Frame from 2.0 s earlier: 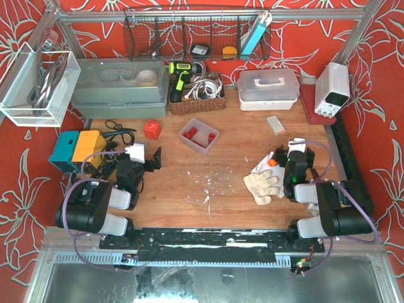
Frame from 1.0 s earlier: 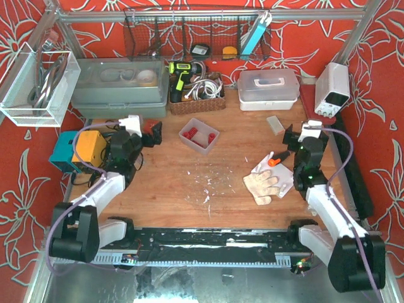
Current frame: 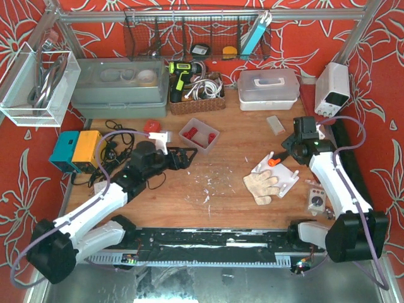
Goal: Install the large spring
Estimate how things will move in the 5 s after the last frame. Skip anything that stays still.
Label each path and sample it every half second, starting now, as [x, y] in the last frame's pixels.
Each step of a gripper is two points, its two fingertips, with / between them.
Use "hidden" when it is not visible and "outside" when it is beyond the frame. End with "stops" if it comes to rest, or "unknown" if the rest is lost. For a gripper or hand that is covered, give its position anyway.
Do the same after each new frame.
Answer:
orange and black utility knife: [282, 157] [282, 157] [282, 157] [284, 156] [285, 139] [261, 125] [255, 130] [257, 129] stops
robot's left gripper: [180, 149]/[196, 150] [189, 168]/[207, 178] [187, 165]/[206, 176] [185, 164]/[204, 174] [183, 162]/[203, 172] stops
robot's right gripper: [289, 143]/[299, 153] [281, 150]/[289, 161] [279, 151]/[286, 162] [280, 154]/[284, 161] [287, 137]/[293, 144] [249, 117]/[258, 113] [250, 132]/[255, 126] [250, 124]/[262, 116] [261, 149]/[275, 148] [262, 177]/[274, 178] [255, 176]/[267, 177]

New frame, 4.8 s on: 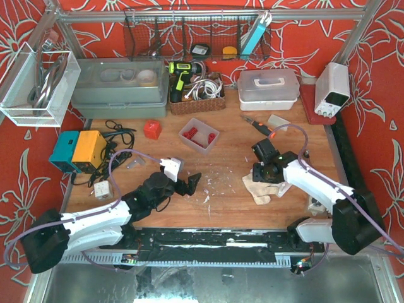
beige work glove: [260, 186] [261, 187] [262, 186] [266, 150] [285, 137] [292, 138] stops
robot's left gripper: [181, 165]/[200, 174] [180, 164]/[200, 174] [180, 164]/[200, 173] [181, 164]/[201, 173] [181, 164]/[201, 174] [179, 164]/[199, 172] [176, 143]/[192, 145] [185, 129]/[198, 131] [182, 131]/[193, 132] [182, 132]/[193, 134] [187, 133]/[197, 134]
robot's right gripper: [255, 175]/[268, 176] [255, 176]/[265, 177] [262, 174]/[265, 174] [263, 139]/[266, 139] [295, 120]/[298, 121] [290, 124]/[302, 129] [260, 126]/[285, 131] [257, 144]/[280, 147] stops

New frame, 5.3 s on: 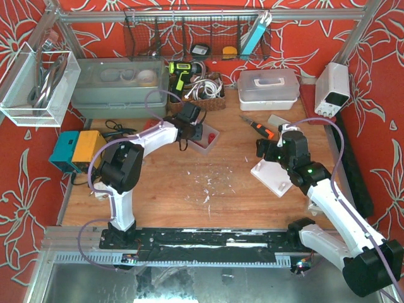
large red spring: hidden [187, 136] [187, 136] hidden hidden [192, 129] [201, 127] [209, 127] [212, 125] [215, 121] [215, 120]
robot's left gripper: [190, 131]/[199, 132] [186, 123]/[195, 124] [184, 128]/[193, 130] [185, 136]/[195, 137] [188, 136]/[195, 137] [192, 124]/[199, 125] [200, 119]/[207, 120] [205, 123]/[211, 124] [207, 119]/[212, 122] [210, 113]/[214, 117] [210, 113]/[214, 117]
robot's right gripper: [258, 141]/[280, 144] [258, 142]/[280, 144] [258, 141]/[281, 144] [258, 141]/[281, 144] [258, 141]/[281, 144] [253, 142]/[274, 143] [222, 144]/[236, 134] [219, 120]/[232, 119] [220, 115]/[223, 124] [216, 110]/[214, 120] [216, 112]/[214, 118]

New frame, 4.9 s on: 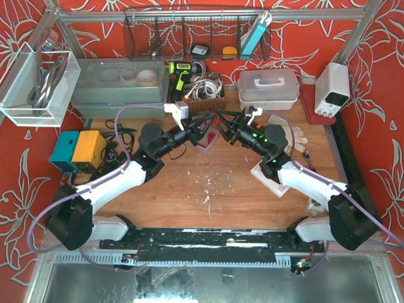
large red spring: [215, 121] [215, 120] [237, 131] [268, 146] hidden hidden hidden hidden [282, 188] stops
robot's left gripper: [210, 113]/[214, 117] [210, 112]/[215, 117] [190, 123]/[208, 131] [187, 156]/[206, 162] [192, 161]/[209, 168] [194, 165]/[211, 172] [195, 165]/[211, 172] [194, 164]/[211, 171] [185, 159]/[204, 164] [195, 132]/[204, 133] [199, 130]/[206, 134]
robot's right gripper: [216, 112]/[214, 119] [218, 112]/[216, 117] [241, 120]/[243, 124] [284, 155]/[293, 157] [290, 176]/[299, 178] [288, 176]/[297, 179] [285, 176]/[293, 178] [283, 178]/[294, 181] [276, 168]/[298, 172] [261, 155]/[287, 153] [261, 155]/[286, 152]

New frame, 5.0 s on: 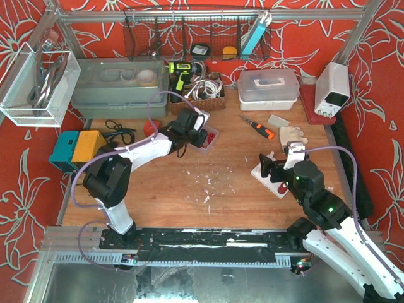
large red spring: [211, 138] [211, 138] [211, 138] [210, 138] [210, 138] [208, 138] [206, 138] [203, 139] stops
robot's left gripper: [199, 130]/[206, 135] [195, 123]/[201, 131] [207, 131]/[211, 139] [210, 129]/[213, 139] [210, 133]/[211, 138] [208, 133]/[209, 137] [205, 134]/[206, 136] [203, 135]/[203, 137] [202, 128]/[204, 138] stops

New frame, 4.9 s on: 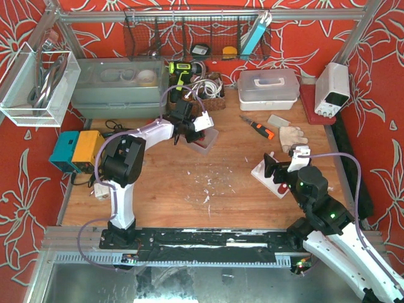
large red spring: [201, 137] [201, 137] [203, 134] [216, 130] [225, 147] [227, 152] [229, 151] [252, 147] [265, 157] [270, 158] [270, 158]
robot's left gripper: [201, 127]/[204, 136] [202, 129]/[204, 135] [203, 126]/[205, 132] [214, 121]/[218, 126] [223, 139]/[227, 145] [224, 144]/[227, 151] [219, 134]/[230, 153] [195, 122]/[217, 134] [193, 156]/[212, 164] stops
robot's right gripper: [265, 154]/[291, 151] [266, 154]/[292, 151] [260, 153]/[285, 150] [233, 149]/[246, 142] [222, 153]/[231, 141] [217, 155]/[226, 142] [220, 153]/[225, 146] [246, 149]/[254, 146] [262, 159]/[270, 158] stops

